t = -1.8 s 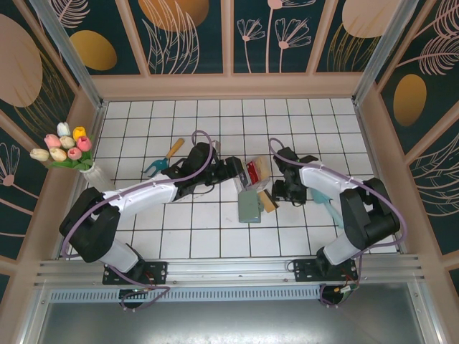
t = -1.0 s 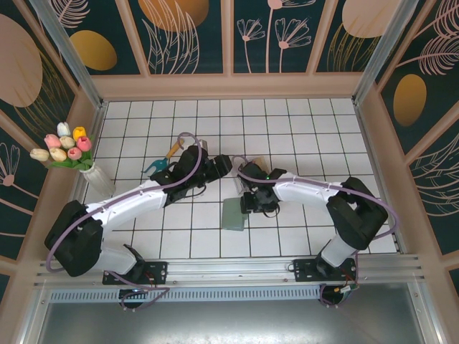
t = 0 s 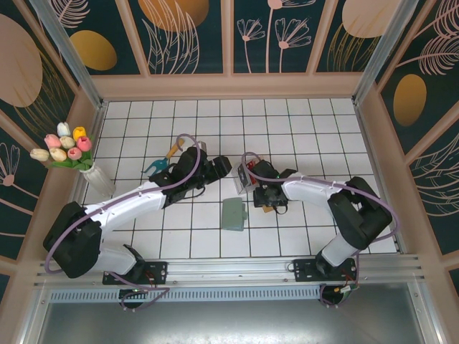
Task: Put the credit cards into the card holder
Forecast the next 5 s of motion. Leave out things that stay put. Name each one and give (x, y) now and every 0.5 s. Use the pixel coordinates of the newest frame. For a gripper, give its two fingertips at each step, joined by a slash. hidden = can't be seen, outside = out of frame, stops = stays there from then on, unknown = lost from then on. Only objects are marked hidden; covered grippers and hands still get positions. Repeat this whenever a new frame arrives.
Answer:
gold credit card with black stripe: (268, 201) (267, 203) (267, 205) (267, 206) (267, 206) (269, 207) (260, 207) (253, 206) stops
robot's right gripper: (260, 202)/(275, 201) (262, 204)/(275, 204) (261, 209)/(278, 209) (258, 210)/(277, 209) (261, 210)/(276, 209) (261, 209)/(276, 208) (264, 210)/(279, 209) (260, 205)/(280, 204) (245, 205)/(265, 205) (247, 206)/(265, 206) (249, 206)/(264, 206)

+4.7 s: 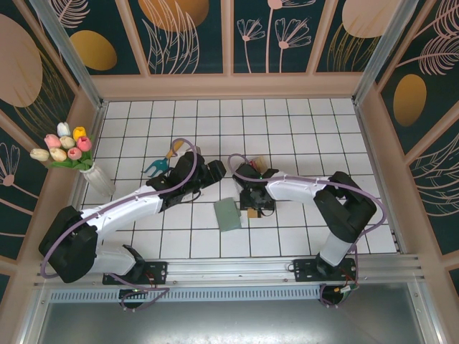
gold credit card with black stripe: (254, 207) (256, 207) (258, 208) (257, 203) (254, 196) (254, 184) (253, 173) (253, 173) (253, 171) (246, 164) (241, 162)
robot's left gripper: (207, 175)/(222, 168) (207, 176)/(222, 168) (208, 176)/(223, 169) (213, 177)/(227, 170) (212, 198)/(223, 192) (210, 192)/(222, 185) (205, 191)/(218, 184) (206, 188)/(219, 181) (207, 188)/(220, 180) (220, 184)/(231, 178) (230, 172)/(236, 170)
robot's right gripper: (248, 207)/(265, 206) (249, 205)/(264, 205) (251, 206)/(267, 206) (251, 201)/(267, 201) (248, 194)/(263, 194) (246, 172)/(261, 172) (245, 173)/(263, 170) (244, 174)/(262, 172) (246, 172)/(261, 170) (240, 163)/(256, 163) (232, 159)/(247, 162)

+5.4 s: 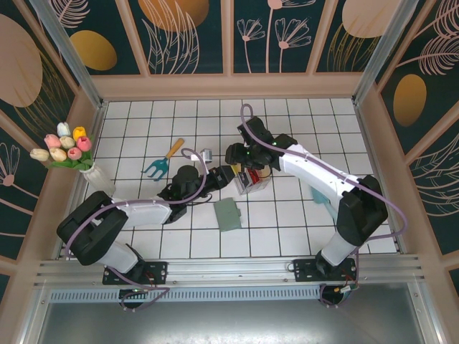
gold credit card with black stripe: (238, 162) (239, 158) (240, 155) (242, 154) (243, 161) (239, 177) (236, 193) (233, 205) stops
robot's left gripper: (233, 170)/(236, 169) (234, 169)/(234, 169) (235, 167)/(235, 166) (236, 164)/(236, 164) (228, 178)/(232, 170) (203, 203)/(218, 194) (208, 209)/(223, 200) (211, 207)/(226, 198) (215, 204)/(223, 198) (216, 200)/(216, 199) (209, 200)/(209, 200)
robot's right gripper: (230, 158)/(246, 161) (231, 159)/(246, 162) (249, 144)/(261, 151) (244, 150)/(247, 152) (252, 159)/(252, 159) (254, 206)/(255, 206) (243, 204)/(243, 204) (234, 199)/(234, 199) (230, 201)/(230, 202) stops

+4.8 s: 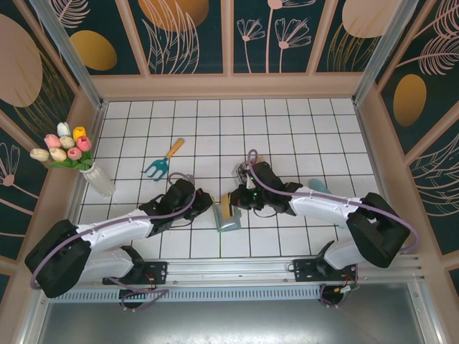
gold credit card with black stripe: (227, 206) (235, 209) (240, 209) (239, 208) (236, 208) (234, 207) (229, 209) (220, 214) (221, 214) (225, 212) (227, 214)
robot's left gripper: (211, 200)/(212, 200) (209, 200)/(209, 200) (207, 201)/(207, 201) (207, 201)/(207, 201) (204, 203)/(205, 203) (199, 209)/(199, 208) (201, 210)/(201, 210) (194, 211)/(201, 208) (197, 211)/(205, 207) (205, 212)/(208, 211) (206, 212)/(209, 211)
robot's right gripper: (230, 201)/(230, 201) (237, 205)/(238, 205) (244, 205)/(245, 205) (242, 201)/(242, 201) (240, 204)/(240, 204) (235, 203)/(235, 203) (225, 205)/(225, 205) (224, 210)/(224, 210) (224, 209)/(224, 209) (230, 207)/(231, 207) (230, 209)/(230, 209)

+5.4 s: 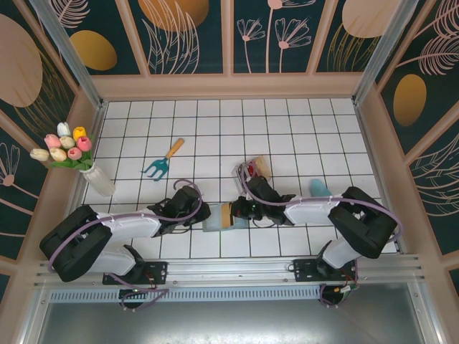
gold credit card with black stripe: (227, 216) (222, 216) (217, 216) (212, 216) (209, 215) stops
robot's left gripper: (206, 211)/(208, 210) (205, 211)/(208, 210) (202, 211)/(206, 209) (200, 211)/(205, 210) (199, 210)/(205, 208) (198, 210)/(203, 208) (200, 208)/(205, 207) (201, 208)/(205, 206) (202, 206)/(206, 205) (197, 205)/(208, 201) (195, 204)/(208, 200)
robot's right gripper: (232, 211)/(232, 211) (225, 211)/(225, 211) (222, 210)/(226, 211) (221, 213)/(224, 213) (215, 212)/(217, 212) (230, 209)/(233, 209) (227, 204)/(228, 204) (226, 208)/(227, 208) (235, 206)/(238, 206) (254, 162)/(262, 162) (245, 172)/(254, 169)

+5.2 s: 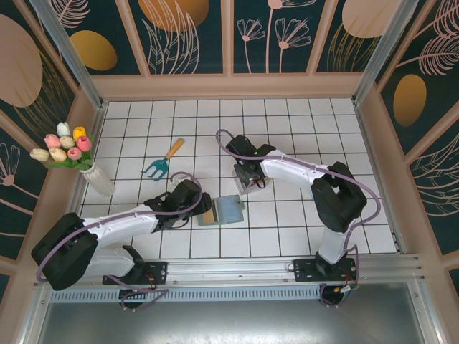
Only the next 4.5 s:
robot's right gripper: (245, 173)/(254, 170) (245, 174)/(254, 170) (249, 172)/(256, 168) (251, 171)/(255, 168) (252, 169)/(255, 167) (250, 171)/(256, 168) (251, 172)/(258, 169) (254, 169)/(258, 166) (255, 167)/(257, 167) (253, 171)/(259, 168)

